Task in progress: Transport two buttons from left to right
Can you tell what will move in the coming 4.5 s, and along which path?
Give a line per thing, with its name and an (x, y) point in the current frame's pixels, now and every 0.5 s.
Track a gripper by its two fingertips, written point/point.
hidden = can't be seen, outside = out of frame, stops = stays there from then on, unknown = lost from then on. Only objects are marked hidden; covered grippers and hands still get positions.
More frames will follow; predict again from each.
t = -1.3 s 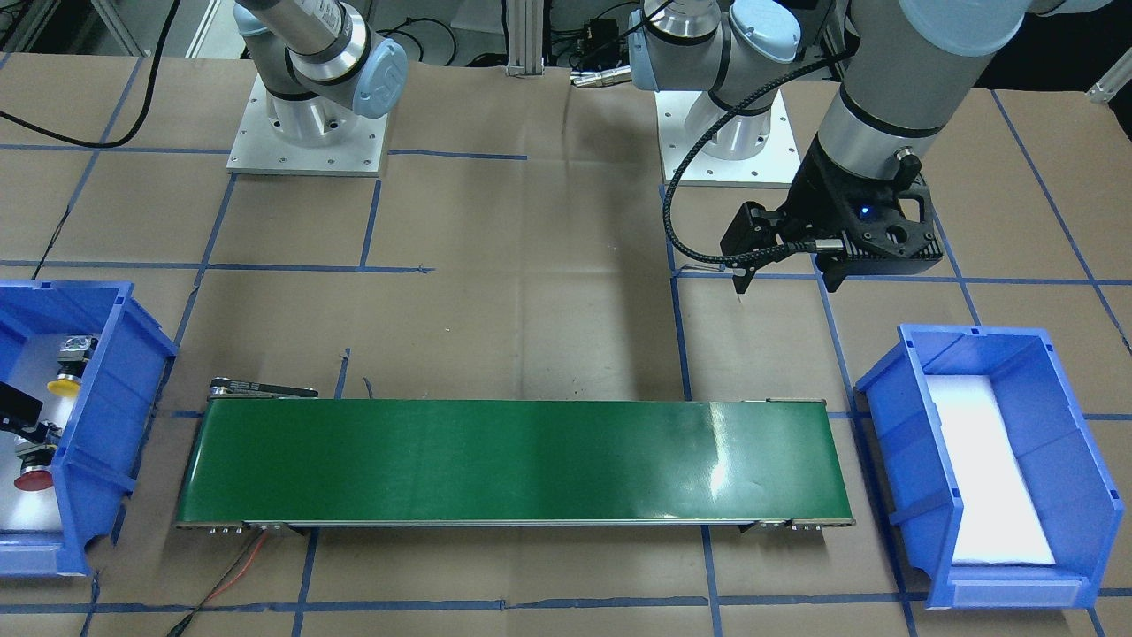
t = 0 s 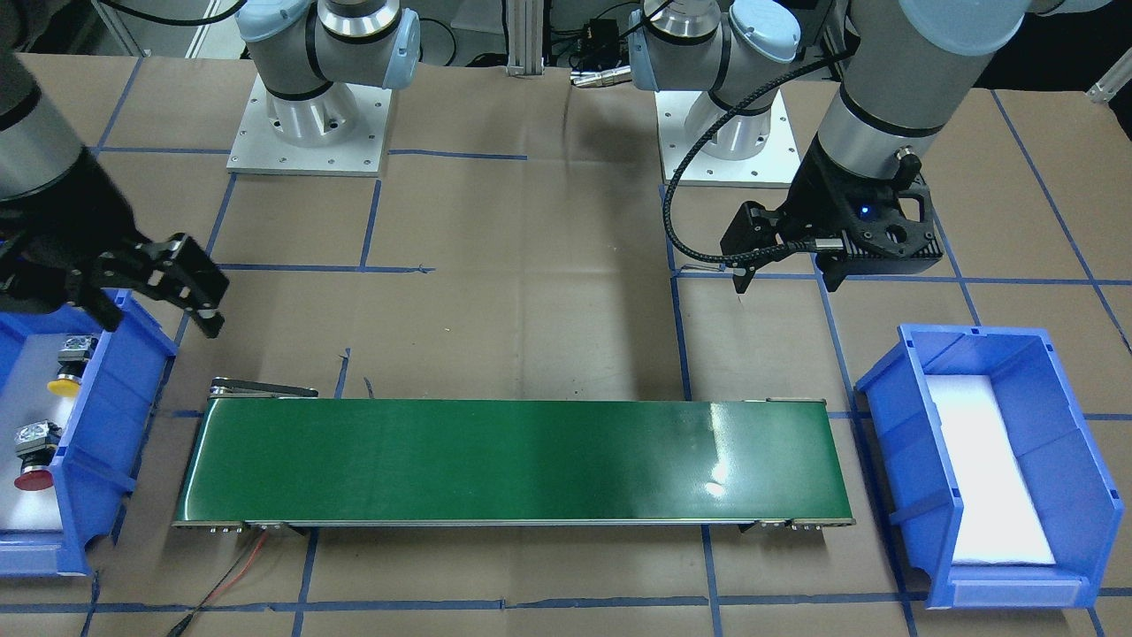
robot's right gripper: (255, 316)/(163, 312) (312, 252)/(219, 250) (329, 221)/(241, 221) (302, 215)/(210, 208) (306, 213)/(215, 207) (313, 213)/(224, 208) stops

